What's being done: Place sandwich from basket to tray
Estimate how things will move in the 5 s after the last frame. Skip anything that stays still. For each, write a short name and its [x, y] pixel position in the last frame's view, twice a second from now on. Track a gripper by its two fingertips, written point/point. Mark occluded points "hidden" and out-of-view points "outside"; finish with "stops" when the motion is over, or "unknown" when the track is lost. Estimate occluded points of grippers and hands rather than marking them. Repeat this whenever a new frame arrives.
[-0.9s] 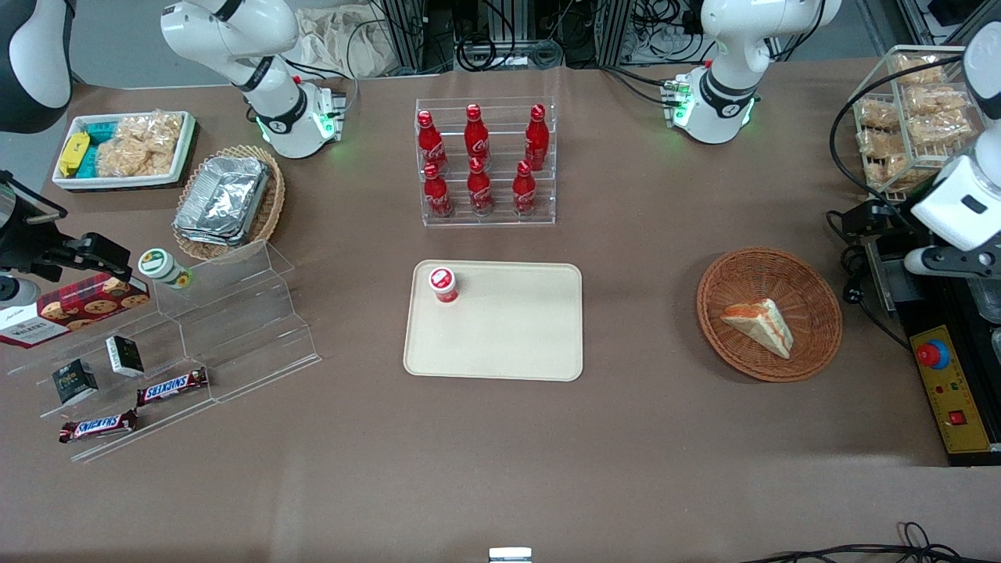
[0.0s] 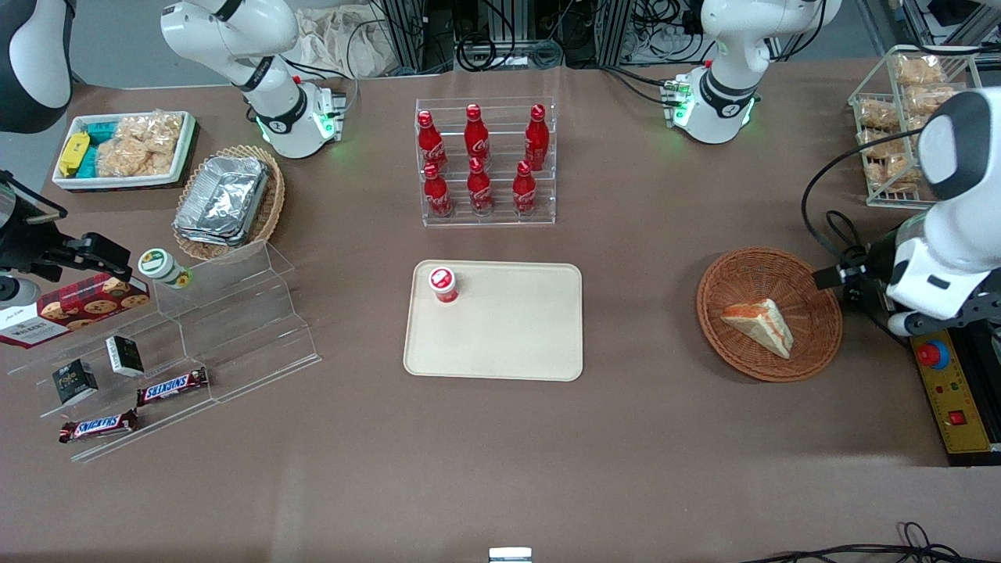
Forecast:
wrapped triangular sandwich: [760, 325] [760, 325] [760, 325] [760, 325] [760, 325] [761, 328] [777, 324] [734, 325] [683, 328] hidden hidden
gripper: [822, 291]/[874, 277] [794, 327]/[829, 295] [777, 345]/[805, 312] [767, 341]/[793, 309] [760, 338]/[785, 307] [764, 337]/[774, 325] [782, 325]/[788, 318] [751, 335]/[759, 329] [638, 336]/[648, 333] [554, 326]/[563, 326] [542, 312]/[550, 312]

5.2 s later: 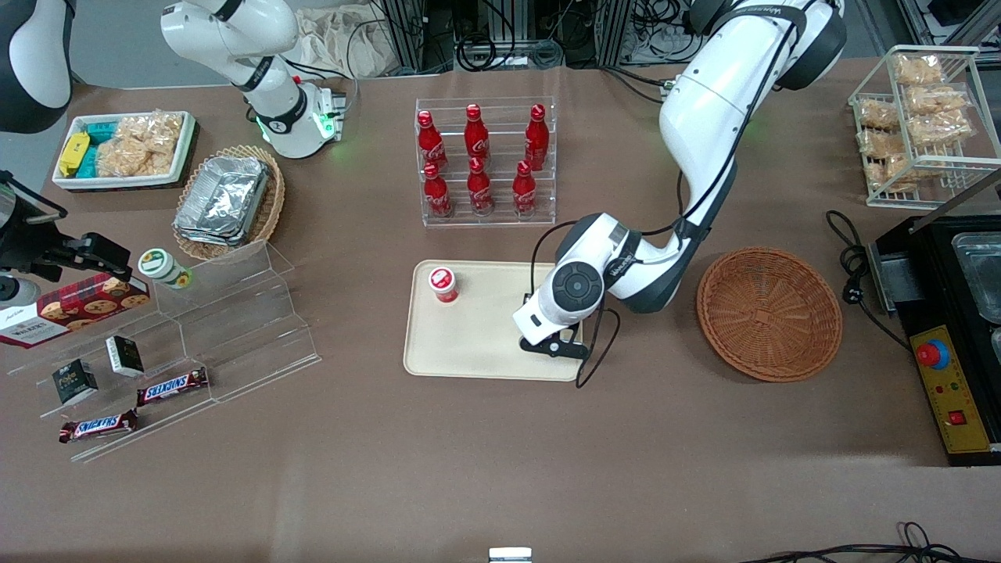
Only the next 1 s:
gripper: [548, 313]/[557, 314] [551, 317]/[568, 319] [580, 312]/[628, 314]

